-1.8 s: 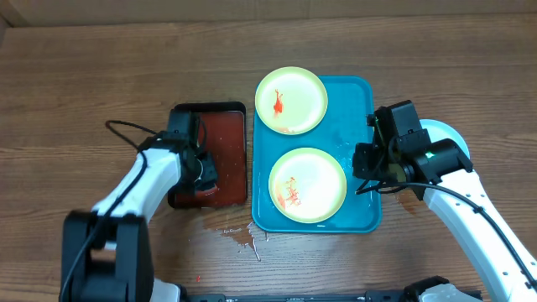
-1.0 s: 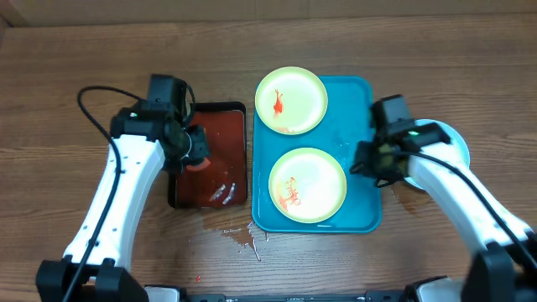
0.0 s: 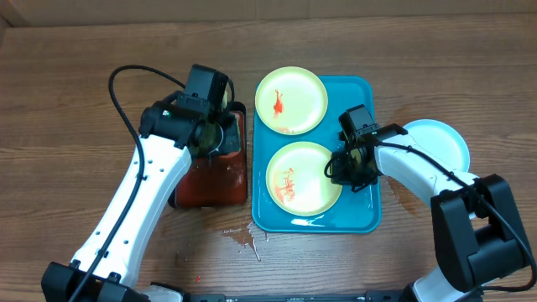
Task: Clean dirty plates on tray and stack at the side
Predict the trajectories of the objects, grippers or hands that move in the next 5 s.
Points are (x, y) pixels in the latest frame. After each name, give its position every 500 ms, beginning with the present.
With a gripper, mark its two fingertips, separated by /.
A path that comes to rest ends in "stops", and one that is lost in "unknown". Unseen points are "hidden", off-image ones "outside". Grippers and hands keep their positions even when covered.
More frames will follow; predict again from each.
green and red sponge: (227, 147) (291, 171) (282, 177) (294, 169) (302, 190) (275, 180) (287, 172) (300, 181) (281, 173) (255, 161) (214, 143)
robot's left gripper: (225, 138)/(226, 138) (303, 162)/(304, 162) (279, 176)/(279, 176) (297, 167)/(297, 167) (297, 196)/(298, 196) (264, 180)/(264, 180) (295, 166)/(295, 166) (303, 188)/(303, 188) (271, 167)/(271, 167) (257, 153)/(257, 153) (203, 140)/(203, 140)

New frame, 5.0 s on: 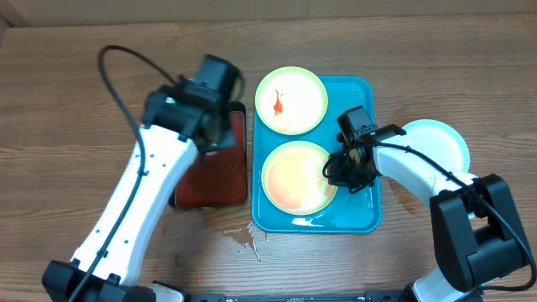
yellow plate with red smears: (300, 178) (289, 158) (279, 137) (232, 125) (226, 120) (227, 119) (225, 121) (224, 123) (224, 125) (243, 113) (338, 103)
green and red sponge: (214, 143) (209, 159) (204, 174) (202, 180) stops
robot's left gripper: (203, 140)/(203, 140) (192, 180)/(204, 176) (151, 155)/(191, 134) (142, 150)/(184, 126) (143, 154)/(185, 130) stops
robot's right gripper: (337, 182)/(338, 182) (341, 185)/(341, 185) (342, 137)/(342, 137) (269, 115)/(269, 115) (267, 113)/(268, 113) (268, 118)/(268, 118) (265, 120)/(265, 120) (265, 120)/(265, 120) (265, 120)/(265, 120) (270, 126)/(270, 126) (420, 97)/(420, 97)

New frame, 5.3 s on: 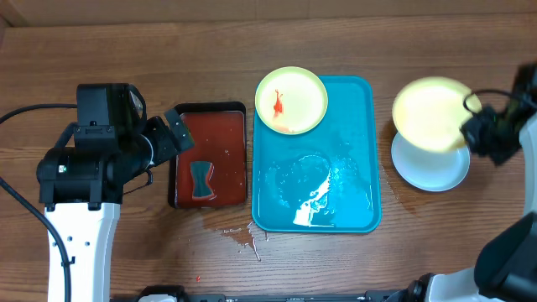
yellow plate with red smears: (436, 114) (435, 128) (433, 143) (431, 154) stops
yellow plate with red blob: (291, 101) (291, 101) (291, 101) (292, 103) (295, 112) (312, 122) (311, 161) (311, 168) stops
robot's left gripper: (145, 153)/(186, 129) (145, 153)/(186, 129) (145, 153)/(187, 129) (146, 153)/(187, 129) (146, 153)/(187, 129) (146, 153)/(187, 129) (146, 153)/(187, 129) (156, 152)/(195, 133) (183, 177)/(206, 169) (203, 174)/(203, 174) (191, 181)/(212, 174)
robot's right gripper: (466, 148)/(466, 148) (438, 160)/(450, 174) (347, 96)/(368, 97) (318, 98)/(342, 98) (327, 111)/(328, 111) (357, 121)/(357, 121) (348, 170)/(349, 170) (343, 147)/(362, 151) (347, 151)/(368, 152) (354, 154)/(360, 154) (359, 156)/(363, 156)

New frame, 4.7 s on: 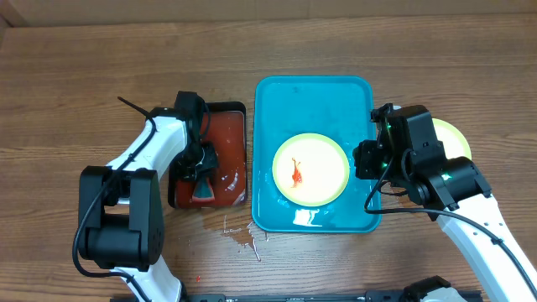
green and red sponge: (202, 183) (203, 184) (203, 182) (198, 158) (197, 151) (202, 149) (207, 156) (234, 158) (262, 161) (289, 165) (310, 174)
robot's left gripper: (199, 179)/(207, 176) (197, 184)/(210, 181) (204, 188)/(204, 188) (196, 144)/(196, 144) (195, 145)/(196, 145) (202, 141)/(202, 141) (202, 150)/(202, 150) (247, 113)/(247, 113) (310, 156)/(310, 156) (280, 158)/(280, 158) (323, 176)/(324, 176)
robot's right gripper: (355, 154)/(359, 154) (370, 156)/(378, 158) (363, 159)/(373, 161) (359, 160)/(374, 164) (344, 173)/(353, 174) (346, 172)/(346, 172) stops

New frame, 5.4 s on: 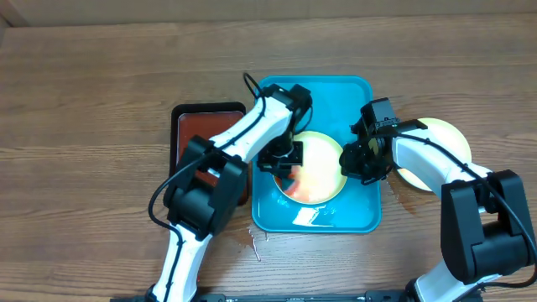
green and red sponge: (286, 178) (286, 159) (320, 182) (287, 169) (284, 168) (288, 170) (291, 172) (278, 169) (235, 141) (205, 169) (206, 174)
robot's left gripper: (280, 176)/(281, 176) (289, 153)/(289, 153) (325, 178)/(325, 178) (281, 167)/(281, 167) (265, 148)/(266, 148) (271, 133)/(271, 133) (296, 165)/(296, 166) (272, 165)/(272, 165) (228, 133)/(229, 133) (199, 163)/(202, 163) (174, 165)/(202, 154)

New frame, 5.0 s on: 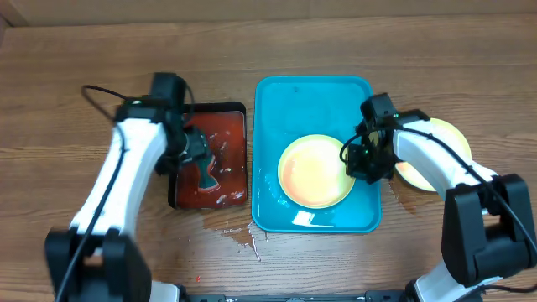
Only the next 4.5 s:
yellow plate with red blob: (316, 171) (263, 130) (230, 131) (227, 130) (224, 130) (222, 129) (221, 126) (220, 124) (223, 119) (363, 89)
robot's left gripper: (174, 165)/(202, 154) (123, 149)/(164, 122) (126, 162)/(167, 135) (129, 160)/(170, 133) (133, 159)/(173, 132) (139, 171)/(179, 144) (97, 202)/(148, 174) stops
robot's right gripper: (353, 175)/(353, 175) (302, 121)/(302, 121) (270, 120)/(270, 120) (261, 126)/(261, 126) (261, 126)/(261, 126) (262, 126)/(262, 126) (260, 124)/(260, 124) (259, 122)/(259, 122) (266, 117)/(266, 117) (415, 103)/(415, 103)

